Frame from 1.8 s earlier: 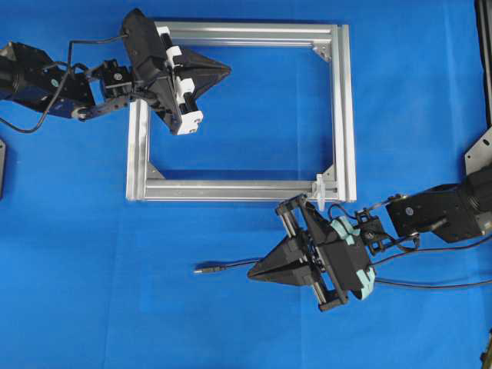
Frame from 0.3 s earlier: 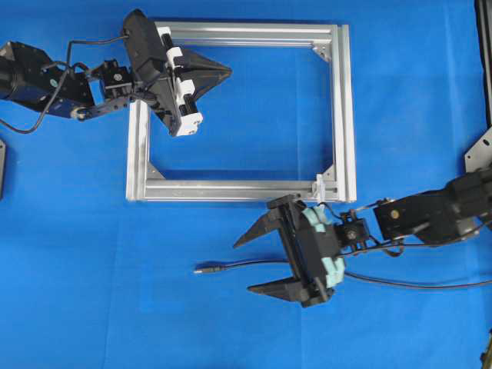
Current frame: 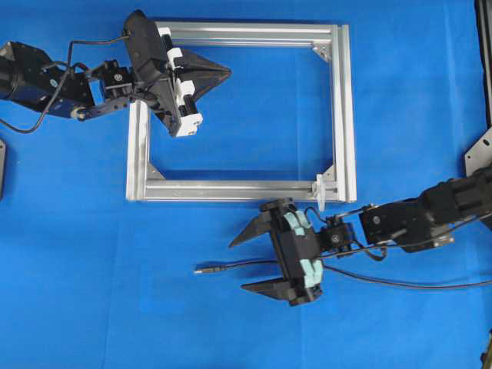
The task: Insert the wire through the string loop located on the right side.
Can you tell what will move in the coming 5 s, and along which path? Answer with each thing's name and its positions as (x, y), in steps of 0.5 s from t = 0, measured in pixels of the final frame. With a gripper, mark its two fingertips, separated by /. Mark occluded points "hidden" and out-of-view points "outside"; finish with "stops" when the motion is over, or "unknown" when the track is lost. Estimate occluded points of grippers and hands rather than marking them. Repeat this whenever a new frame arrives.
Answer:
black wire with plug: (343, 272) (343, 272) (343, 269) (341, 268) (341, 268) (341, 268) (341, 268) (362, 255) (385, 241) (407, 227) (412, 217)
robot's right gripper: (242, 292)/(231, 243) (236, 276)/(232, 254) (234, 266)/(234, 264) (233, 266)/(233, 265) (233, 266)/(232, 265) (233, 266)/(233, 265) (233, 266)/(233, 265) (247, 262)/(246, 261) (305, 249)/(305, 248) (367, 231)/(367, 230) (382, 226)/(382, 225)

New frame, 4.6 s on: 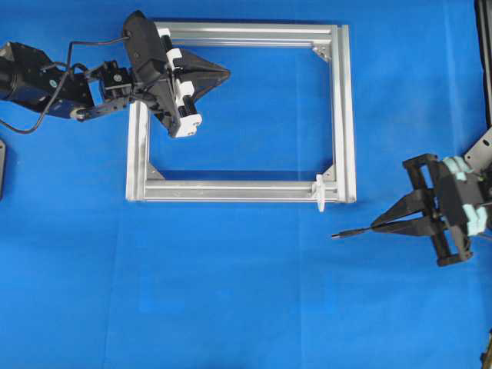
black wire with plug: (412, 224) (412, 214) (412, 203) (412, 198) (412, 198) (411, 197) (407, 197) (402, 197) (395, 196) (388, 196) (388, 196)
robot's left gripper: (227, 72)/(229, 76) (226, 73)/(228, 77) (226, 74)/(228, 77) (226, 74)/(228, 77) (226, 74)/(228, 78) (226, 74)/(228, 78) (226, 74)/(228, 78) (226, 74)/(228, 78) (226, 74)/(228, 78) (229, 83)/(230, 87) (235, 169)/(235, 174)
robot's right gripper: (377, 229)/(377, 227) (381, 217)/(380, 216) (378, 195)/(378, 194) (378, 194)/(377, 193) (378, 194)/(378, 193) (378, 194)/(378, 193) (376, 194)/(376, 192) (345, 194)/(345, 193) (330, 191)/(330, 189) stops

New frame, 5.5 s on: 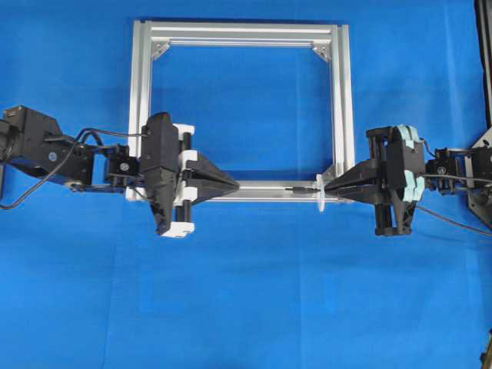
black wire with plug: (388, 196) (388, 196) (388, 196) (388, 196) (388, 196) (388, 196) (388, 196) (388, 196) (388, 196) (386, 195) (365, 204)
robot's left gripper: (236, 186)/(236, 191) (295, 184)/(295, 188) (311, 182)/(312, 186) (309, 158)/(312, 207) (305, 161)/(308, 210) (301, 167)/(305, 214) (301, 167)/(305, 214) (303, 189)/(304, 196) (303, 190)/(304, 197) (303, 190)/(303, 197) (267, 191)/(267, 198)
robot's right gripper: (329, 191)/(329, 189) (329, 191)/(329, 189) (329, 191)/(329, 189) (329, 191)/(329, 189) (329, 190)/(329, 189) (329, 191)/(329, 189) (329, 191)/(329, 189) (329, 190)/(329, 189) (329, 192)/(329, 190) (329, 214)/(329, 167) (329, 215)/(329, 165)

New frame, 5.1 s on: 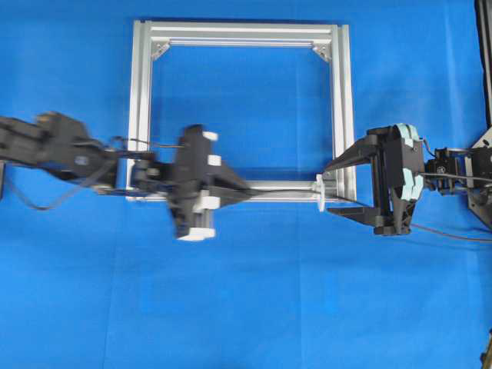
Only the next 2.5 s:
black wire with plug: (361, 206) (318, 201) (309, 199) (300, 197) stops
robot's left gripper: (252, 191)/(252, 199) (155, 183)/(154, 190) (112, 177)/(112, 184) (115, 179)/(114, 186) (114, 162)/(111, 205) (121, 156)/(116, 203)

